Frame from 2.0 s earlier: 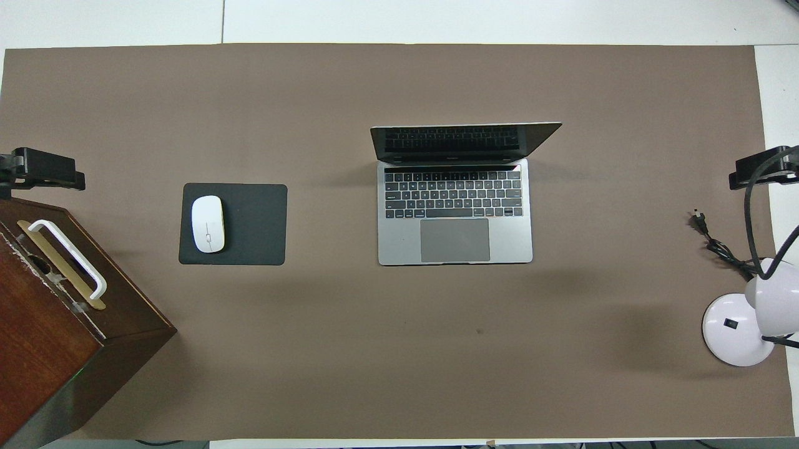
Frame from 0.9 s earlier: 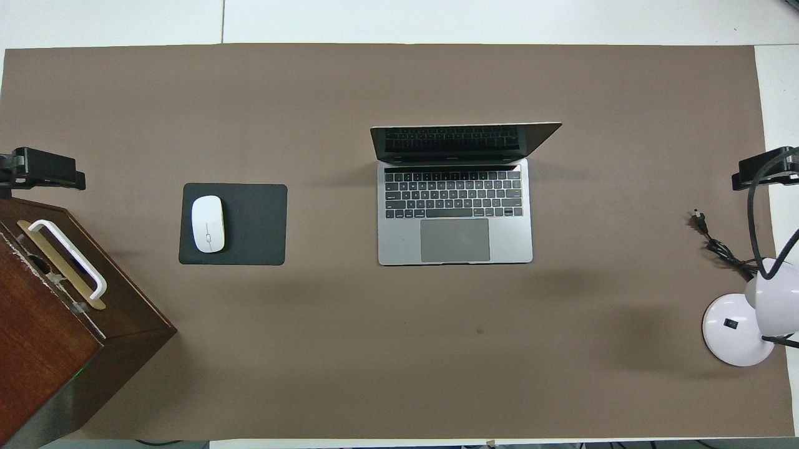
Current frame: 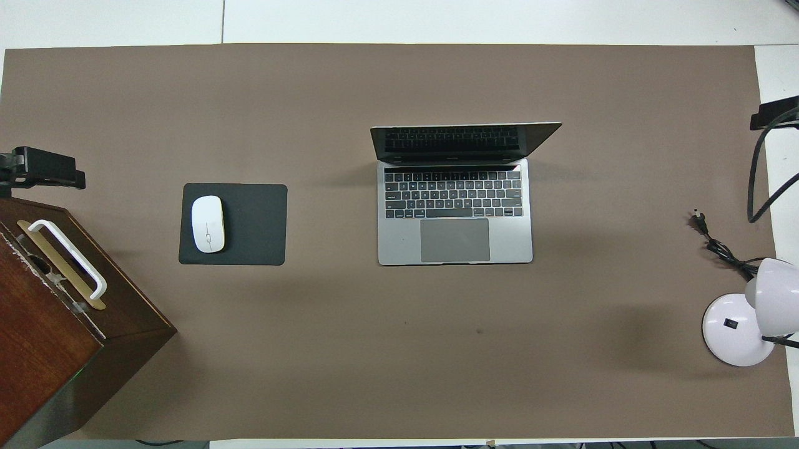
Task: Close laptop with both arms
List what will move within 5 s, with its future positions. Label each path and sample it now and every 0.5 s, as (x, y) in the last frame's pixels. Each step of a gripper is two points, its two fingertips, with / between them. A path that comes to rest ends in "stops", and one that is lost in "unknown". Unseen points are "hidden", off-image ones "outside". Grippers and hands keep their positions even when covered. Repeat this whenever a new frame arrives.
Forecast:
robot's left gripper: (76, 179)/(6, 188) (81, 177)/(11, 185) (74, 173)/(16, 181) (46, 162)/(46, 163) (106, 168)/(106, 168) (196, 198)/(196, 198) (257, 210)/(257, 210) (313, 215)/(312, 215) (348, 219)/(348, 219) (374, 232)/(374, 232) (382, 239)/(381, 238)
robot's right gripper: outside/(757, 121) (777, 88)/(726, 87) (697, 66)/(695, 66) (637, 48)/(637, 48) (586, 49)/(586, 49) (536, 62)/(535, 62) (505, 77)/(505, 77) (486, 96)/(486, 95) (485, 101)/(485, 101) (488, 103)/(487, 103) (493, 108)/(492, 108)

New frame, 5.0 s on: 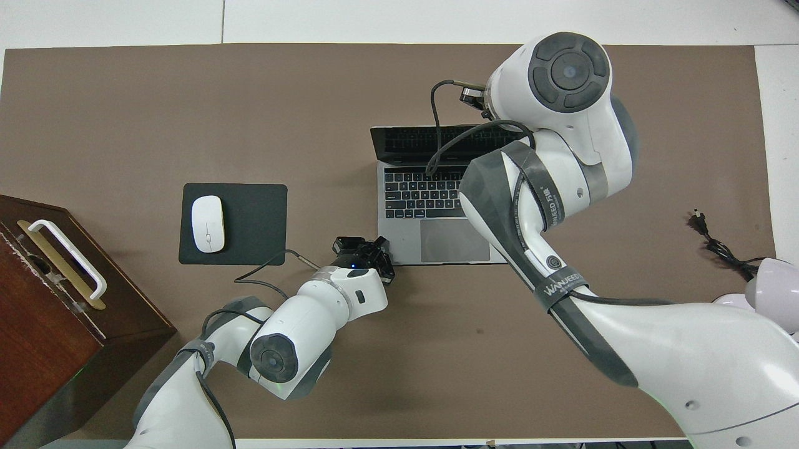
silver laptop: (458, 193) (458, 198) (458, 206) stops
robot's right gripper: (493, 108)/(492, 108) (494, 123)/(493, 123) (490, 153)/(489, 153) (480, 191)/(480, 190) (480, 207)/(480, 207) (483, 212)/(482, 212) (486, 214)/(486, 214) (485, 217)/(485, 217) (485, 202)/(485, 201) (536, 155)/(519, 150) (577, 142)/(533, 135)

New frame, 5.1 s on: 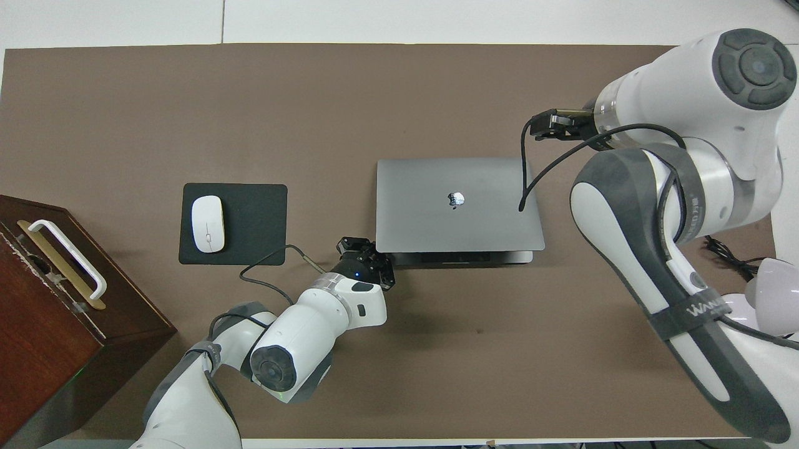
robot's left gripper: (385, 240)/(384, 239) (385, 240)/(384, 239) (379, 238)/(379, 238) (356, 240)/(356, 240) (328, 243)/(328, 243) (280, 235)/(279, 235) (220, 224)/(214, 222) (174, 213)/(120, 206) (107, 201)/(45, 202) (71, 195)/(4, 196) (51, 194)/outside
robot's right gripper: (590, 141)/(538, 134) (629, 132)/(574, 129) (666, 119)/(605, 128) (694, 118)/(631, 130) (706, 130)/(642, 141) (730, 142)/(667, 145) (744, 156)/(679, 158) (759, 159)/(692, 160) (762, 162)/(694, 163) stops

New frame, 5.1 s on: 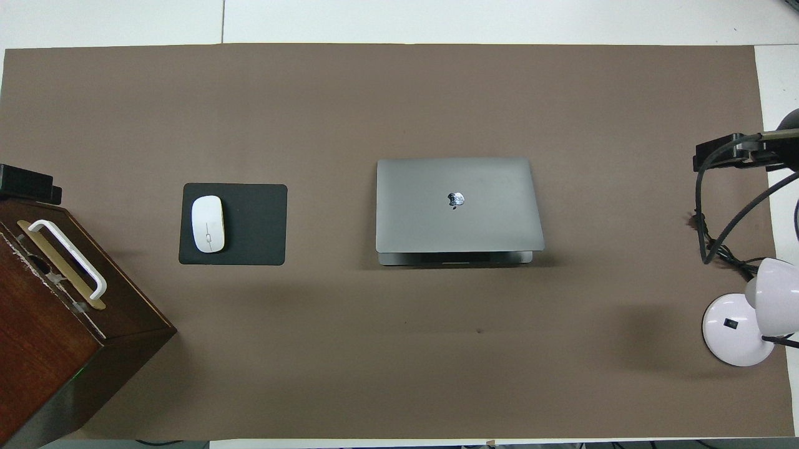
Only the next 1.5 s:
robot's right gripper: (767, 163)/(698, 163) (766, 163)/(698, 163) (756, 166)/(688, 160) (752, 171)/(686, 155)

